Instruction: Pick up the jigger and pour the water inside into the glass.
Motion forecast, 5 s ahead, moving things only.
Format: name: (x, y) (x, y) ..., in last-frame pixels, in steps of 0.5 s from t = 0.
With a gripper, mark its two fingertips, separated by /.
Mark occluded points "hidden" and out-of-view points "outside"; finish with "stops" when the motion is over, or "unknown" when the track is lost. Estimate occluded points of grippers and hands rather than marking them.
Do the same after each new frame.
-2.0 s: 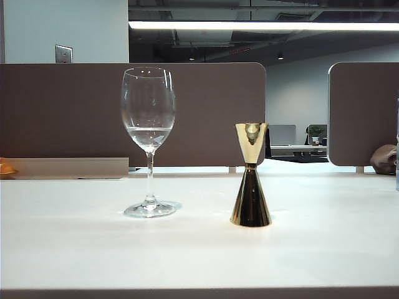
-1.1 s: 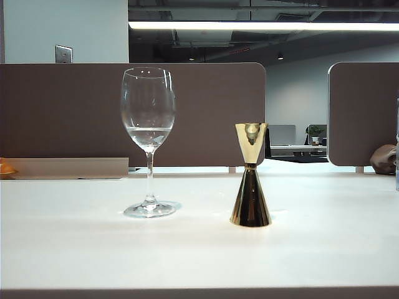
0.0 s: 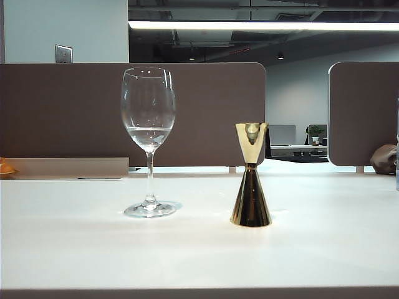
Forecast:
robot's right gripper: outside (372, 109)/(373, 109) (282, 142)/(322, 139) (254, 154)/(293, 152) (238, 150)/(277, 153) (230, 164)/(263, 166) (224, 167)/(251, 169) (226, 172)/(251, 174) (229, 177)/(250, 179) (233, 177)/(247, 178) (238, 167)/(246, 168)

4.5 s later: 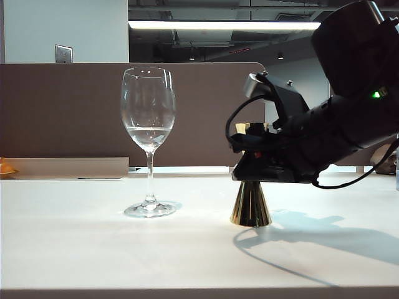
gold metal jigger: (251, 175) (254, 169) (256, 127) (234, 58) (223, 64) (208, 62) (203, 61) (203, 61) (204, 60) (196, 54) (191, 46)
robot's right gripper: (234, 177)/(247, 178) (239, 166)/(246, 167) (236, 125)/(242, 125) (217, 57)/(222, 57) (205, 67)/(210, 67) (189, 60)/(194, 59) (194, 69)/(197, 66) (190, 68)/(193, 64) (192, 68)/(193, 64) (187, 62)/(189, 57) (177, 52)/(178, 47)

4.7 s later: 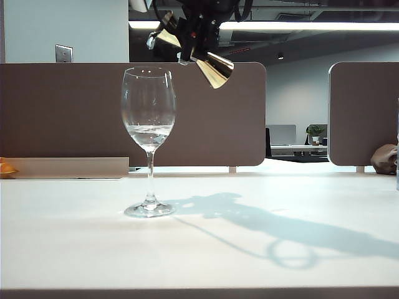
gold metal jigger: (194, 52) (189, 42) (187, 35) (189, 25) (213, 37) (237, 68) (248, 104) (251, 138) (252, 160) (251, 170) (251, 173)
robot's right gripper: (181, 60)/(183, 55) (175, 47)/(175, 42) (174, 48)/(174, 43) (179, 35)/(178, 29) (209, 38)/(213, 35) (228, 67)/(233, 66) (237, 108)/(243, 108) (240, 134)/(247, 134) (241, 160)/(248, 161) (236, 170)/(248, 171) (222, 170)/(261, 174)

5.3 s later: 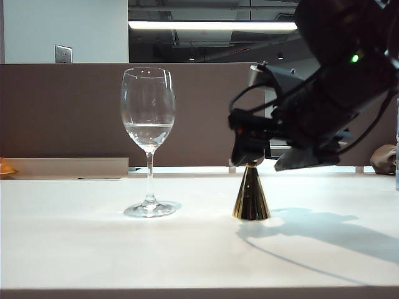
robot's right gripper: (231, 164)/(274, 168) (282, 141)/(332, 145) (340, 122)/(395, 130) outside (398, 140)/outside outside outside outside outside outside outside

